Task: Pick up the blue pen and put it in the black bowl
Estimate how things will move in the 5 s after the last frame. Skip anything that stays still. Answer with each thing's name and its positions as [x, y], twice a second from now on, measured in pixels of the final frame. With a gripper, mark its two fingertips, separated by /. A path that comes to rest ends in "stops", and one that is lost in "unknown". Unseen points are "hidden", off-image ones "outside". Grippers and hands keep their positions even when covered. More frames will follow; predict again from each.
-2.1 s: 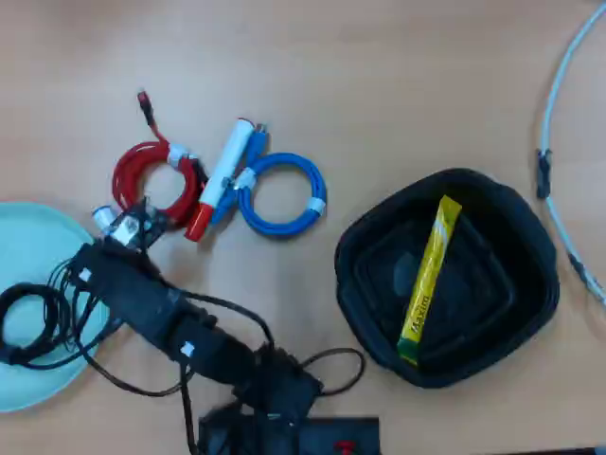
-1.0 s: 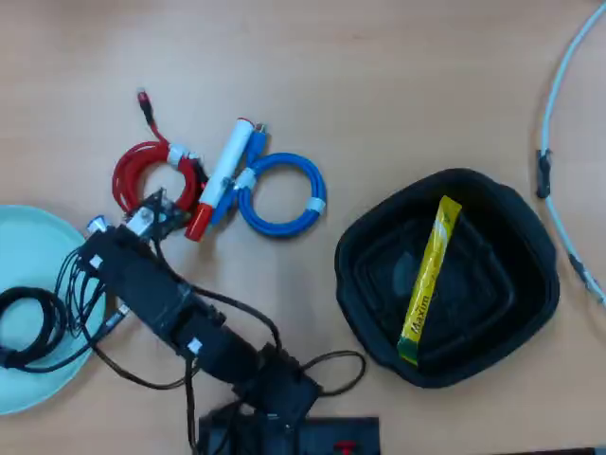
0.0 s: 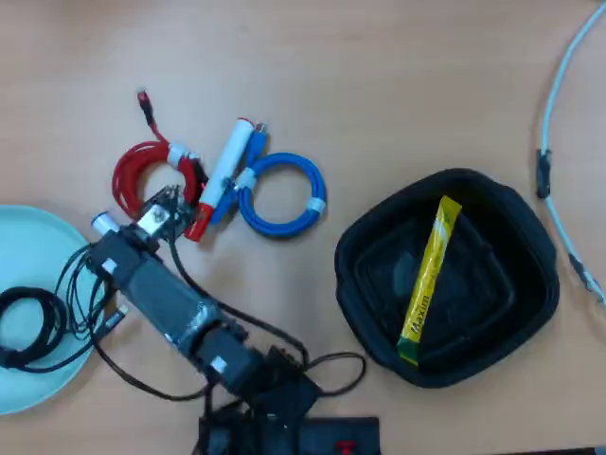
blue-capped white pen: [140, 268] [145, 265] [146, 265] [133, 272] [134, 269] [160, 266] [187, 236] [253, 220] [334, 233] [394, 263] [417, 274]
black robot gripper: [130, 273]/[147, 259] [135, 270]/[151, 256] [136, 270]/[152, 256] [125, 278]/[140, 264] [130, 280]/[145, 266] [158, 276]/[172, 261] [195, 251]/[205, 234] [258, 233]/[264, 214] [329, 241]/[338, 224] [386, 269]/[401, 255] [409, 279]/[426, 268]

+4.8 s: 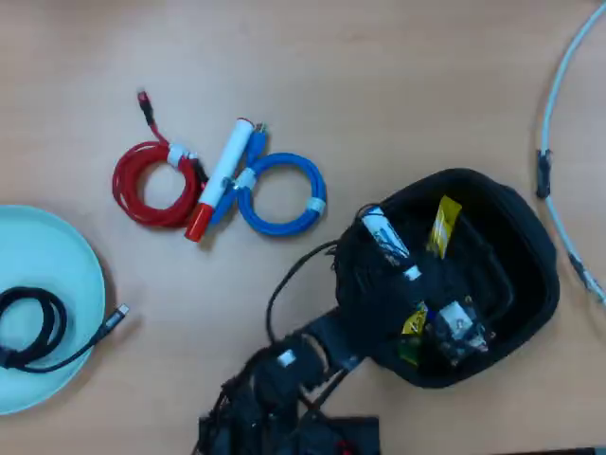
blue-capped white pen: [408, 272] [431, 276] [449, 278] [437, 270] [402, 262] [381, 265] [362, 265] [343, 243] [336, 236] stops
black bowl: [447, 278] [447, 278] [447, 278] [428, 267] [391, 260] [371, 265] [350, 263] [326, 253] [327, 256] [327, 254] [330, 252]
yellow coffee stick packet: [428, 281] [428, 281] [429, 282] [409, 273] [375, 266] [359, 270] [342, 268] [321, 261] [320, 264] [322, 262] [324, 260]
coiled red cable: [157, 178] [157, 178] [157, 178] [157, 178] [157, 178] [157, 178] [153, 177] [144, 175] stops
red-capped white pen: [220, 179] [220, 179] [220, 179] [220, 179] [220, 179] [219, 178] [212, 174] [195, 168] stops
coiled blue cable: [272, 190] [272, 190] [272, 190] [272, 190] [272, 189] [270, 188] [262, 179] [247, 161] stops
black robot gripper: [401, 280]/[419, 268] [419, 279]/[437, 266] [399, 260]/[421, 271] [351, 235]/[375, 248] [293, 224]/[314, 229] [272, 238]/[287, 239] [263, 247]/[274, 247] [259, 243]/[269, 243] [265, 234]/[274, 234] [246, 250]/[256, 249] [223, 265]/[232, 261]

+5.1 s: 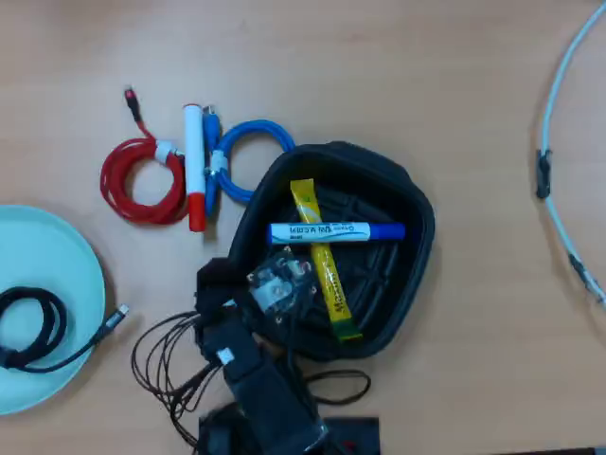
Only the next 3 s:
blue-capped white pen: [336, 232] [348, 226] [359, 220] [373, 220] [372, 219] [375, 213] [375, 211]
black bowl: [330, 251] [351, 245] [371, 238] [384, 235] [384, 235] [388, 227] [389, 226]
yellow coffee stick packet: [324, 260] [343, 255] [363, 249] [375, 246] [375, 246] [379, 239] [380, 238]
black robot gripper: [218, 267]/[227, 264] [237, 262]/[246, 259] [257, 256]/[265, 255] [256, 255]/[264, 254] [256, 258]/[263, 258] [259, 247]/[266, 247] [259, 245]/[266, 245]

